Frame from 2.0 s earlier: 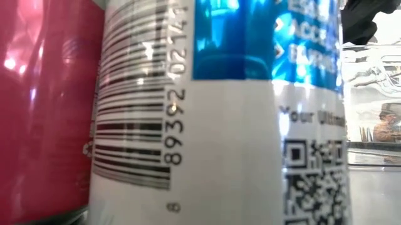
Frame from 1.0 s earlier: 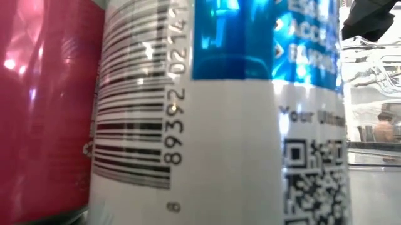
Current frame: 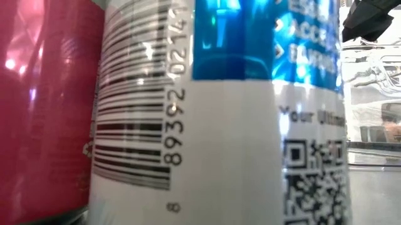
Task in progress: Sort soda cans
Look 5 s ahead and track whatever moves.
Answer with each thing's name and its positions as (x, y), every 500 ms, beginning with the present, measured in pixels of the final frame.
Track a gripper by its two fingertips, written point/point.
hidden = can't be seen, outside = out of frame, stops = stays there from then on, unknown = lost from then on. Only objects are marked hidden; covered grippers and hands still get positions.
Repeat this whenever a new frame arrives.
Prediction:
robot's left gripper: (140, 108)/(148, 107) (140, 85)/(158, 81) (148, 43)/(159, 35) (151, 34)/(155, 28) (166, 10)/outside outside outside outside outside outside outside
robot's right gripper: (347, 29)/(341, 40) (348, 32)/(342, 42) (348, 33)/(340, 42) (315, 27)/(315, 37) (290, 3)/(292, 16) outside/(316, 9) (351, 4)/(347, 16) (366, 0)/(364, 7) outside outside outside

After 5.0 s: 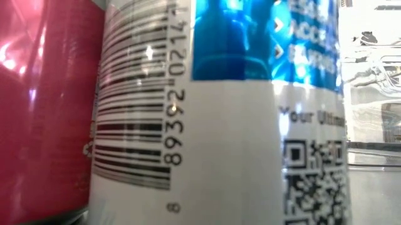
robot's right gripper: outside outside outside outside outside outside outside outside/(396, 13) outside outside outside

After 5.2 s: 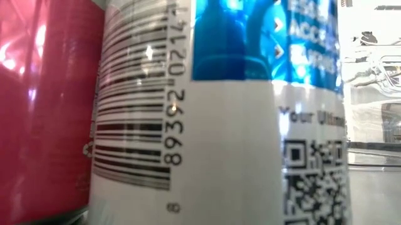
robot's right gripper: outside outside outside outside outside outside outside outside outside (217, 28)/(225, 45) (219, 84)/(227, 90)

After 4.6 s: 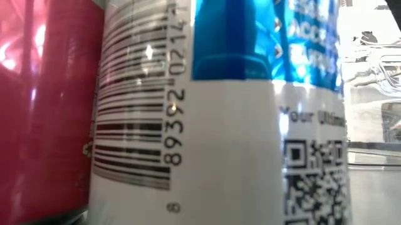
robot's right gripper: (216, 39)/(224, 54) (219, 90)/(227, 95) (221, 105)/(228, 109) (220, 106)/(229, 110) (222, 99)/(231, 104) (222, 56)/(234, 70) outside/(259, 19) outside outside outside outside

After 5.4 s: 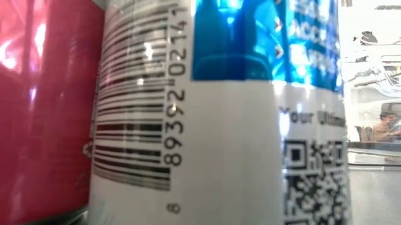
robot's right gripper: outside/(292, 14) outside/(292, 7) outside/(320, 0) outside outside outside outside stops

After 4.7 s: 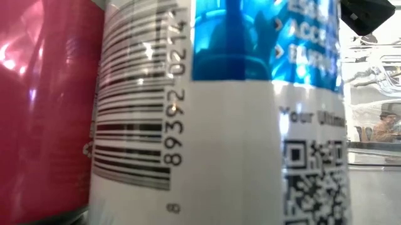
robot's left gripper: outside outside outside outside outside outside outside (62, 11)/outside (105, 46)/(103, 36) (127, 75)/(122, 68) (136, 85)/(131, 79)
robot's right gripper: outside outside outside outside outside outside outside/(328, 4) outside/(309, 14) outside/(303, 9) outside/(300, 13) outside/(299, 15)

